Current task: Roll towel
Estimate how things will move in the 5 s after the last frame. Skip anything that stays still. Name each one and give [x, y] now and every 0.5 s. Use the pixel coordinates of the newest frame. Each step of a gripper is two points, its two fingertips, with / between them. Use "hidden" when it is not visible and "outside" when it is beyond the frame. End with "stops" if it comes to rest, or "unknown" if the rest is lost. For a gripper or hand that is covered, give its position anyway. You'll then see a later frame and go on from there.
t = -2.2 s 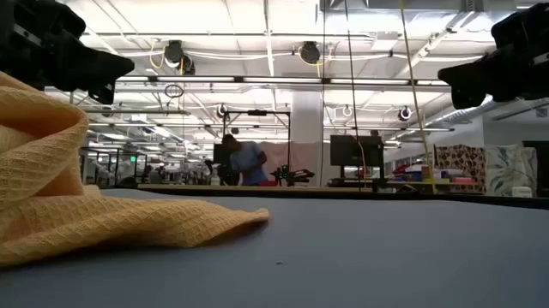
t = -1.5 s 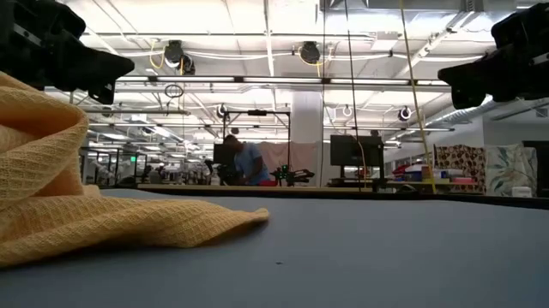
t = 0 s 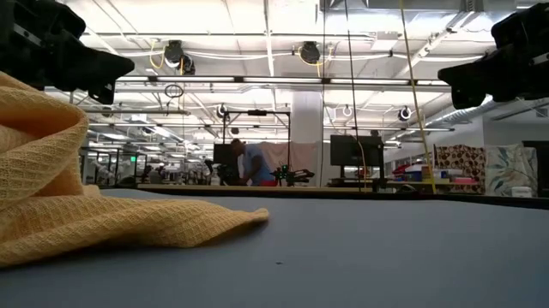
yellow waffle-weave towel: [73, 192] [73, 192] [73, 192] [73, 192] [73, 192] [73, 192] [84, 189] [112, 179] [147, 169] [180, 166] [192, 166]
robot's left gripper: [131, 69]/[128, 67] [131, 69]/[128, 67] [131, 69]/[128, 67] [132, 67]/[130, 65] [134, 67]/[132, 65] [137, 70]/[135, 67] [133, 63]/[130, 60] [132, 57]/[129, 54] [148, 52]/[146, 50] [193, 60]/[188, 52] [246, 76]/[241, 59]
robot's right gripper: [439, 75]/[439, 75] [439, 75]/[439, 75] [439, 67]/[439, 67] [423, 41]/[423, 41] [388, 24]/[388, 24] [293, 146]/[293, 155] [241, 226]/[250, 222] [265, 217]/[265, 217] [284, 108]/[284, 108] [296, 69]/[296, 69] [326, 73]/[326, 73]

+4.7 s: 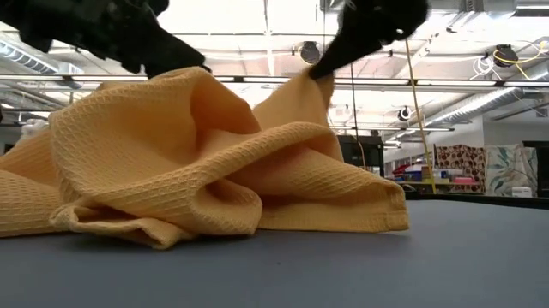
yellow waffle-weave towel: [190, 167] [194, 166] [196, 166] [196, 165] [190, 154] [182, 144] [181, 146] [181, 148] [180, 150] [182, 153] [184, 154]
robot's left gripper: [213, 72]/[206, 59] [270, 92]/[268, 78] [289, 94]/[293, 87] [289, 97]/[288, 97] [281, 54]/[281, 54] outside outside outside outside [262, 4]/[261, 3] [260, 17]/[260, 16]
robot's right gripper: [316, 78]/[316, 78] [324, 69]/[323, 69] [328, 73]/[328, 73] [328, 73]/[327, 73] [358, 92]/[354, 91] [346, 128]/[342, 124] [305, 125]/[304, 131] [359, 95]/[355, 111] outside outside/[277, 13] [271, 21]/[268, 50]

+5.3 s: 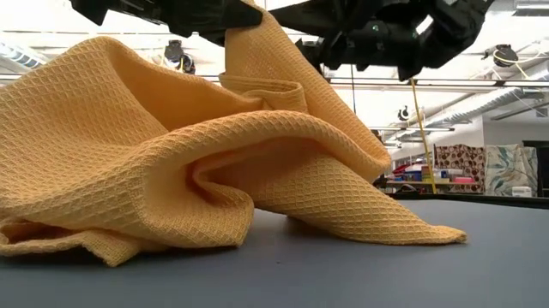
yellow waffle-weave towel: [184, 155] [185, 154] [196, 157] [210, 158] [223, 158] [224, 158] [229, 160] [233, 162] [239, 163] [247, 167] [252, 170]
robot's left gripper: [260, 17]/[260, 17] [254, 34]/[254, 33] [218, 73]/[215, 60] [140, 146]/[116, 118] [176, 77]/[153, 45] [226, 159]/[216, 154] [203, 99]/[203, 98] [179, 83]/[179, 83] [193, 179]/[192, 181] [217, 86]/[216, 85] [175, 131]/[173, 129]
robot's right gripper: [266, 20]/[257, 50] [264, 12]/[263, 14] [302, 40]/[302, 40] [340, 17]/[340, 17] [347, 2]/[347, 2] outside [351, 23]/[351, 23] [336, 43]/[336, 43] outside outside [358, 10]/[358, 10]

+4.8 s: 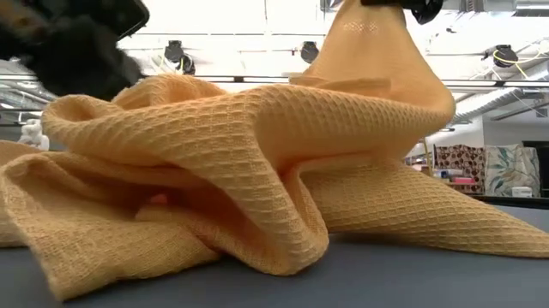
yellow waffle-weave towel: [252, 169] [253, 170] [254, 171] [256, 170] [258, 170] [260, 167] [267, 149] [273, 141] [289, 146] [302, 150] [299, 149]
robot's left gripper: [149, 113]/[149, 113] [226, 113]/[220, 105] [237, 163]/[236, 162] [203, 71]/[203, 70] [236, 149]/[233, 144] [262, 166]/[262, 166] outside [147, 112]/[132, 100] [172, 16]/outside [219, 120]/[188, 123] [215, 67]/[214, 67]
robot's right gripper: [362, 3]/[362, 3] [355, 16]/[355, 16] [354, 16]/[354, 16] [363, 3]/[363, 3] [359, 16]/[359, 16] [352, 20]/[352, 20] outside outside outside outside [381, 10]/[381, 10]

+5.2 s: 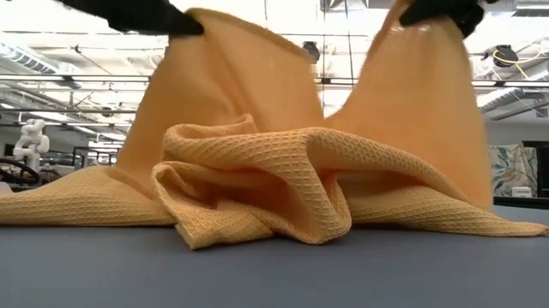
yellow waffle-weave towel: [293, 147] [287, 157] [274, 168] [274, 147] [316, 128] [323, 136] [345, 136] [395, 145] stops
robot's left gripper: [203, 27]/[203, 27] [207, 44]/[207, 45] [226, 75]/[226, 75] [230, 7]/[230, 6] [215, 2]/[215, 1] [238, 46]/[239, 45] [265, 15]/[270, 4] [277, 35]/[282, 24] [234, 85]/[241, 79] [232, 140]/[248, 130] [227, 187]/[248, 180]
robot's right gripper: [405, 23]/[405, 23] [390, 36]/[390, 36] [355, 84]/[355, 84] [354, 25]/[354, 25] outside outside outside outside outside outside [401, 1]/[401, 1]

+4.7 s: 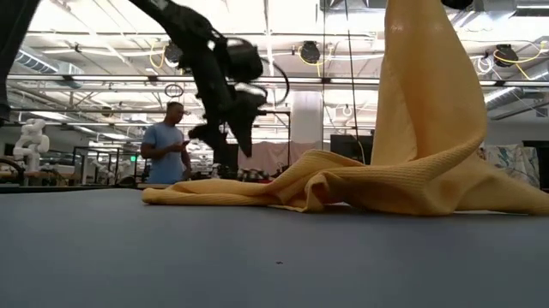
yellow waffle-weave towel: [393, 145] [397, 147] [398, 147] [388, 147] [348, 138] [301, 75] [296, 108] [357, 130] [401, 139] [398, 150] [392, 152]
robot's left gripper: [230, 165]/[248, 158] [235, 190]/[257, 181] [248, 189]/[259, 185] [258, 166]/[259, 166] [248, 79]/[249, 79] outside [191, 19]/[191, 19] [181, 64]/[190, 55] [239, 21]/outside outside outside
robot's right gripper: outside [404, 7]/[404, 7] [405, 8]/[405, 8] outside outside outside outside outside outside [385, 1]/[385, 1] [361, 7]/[361, 7]

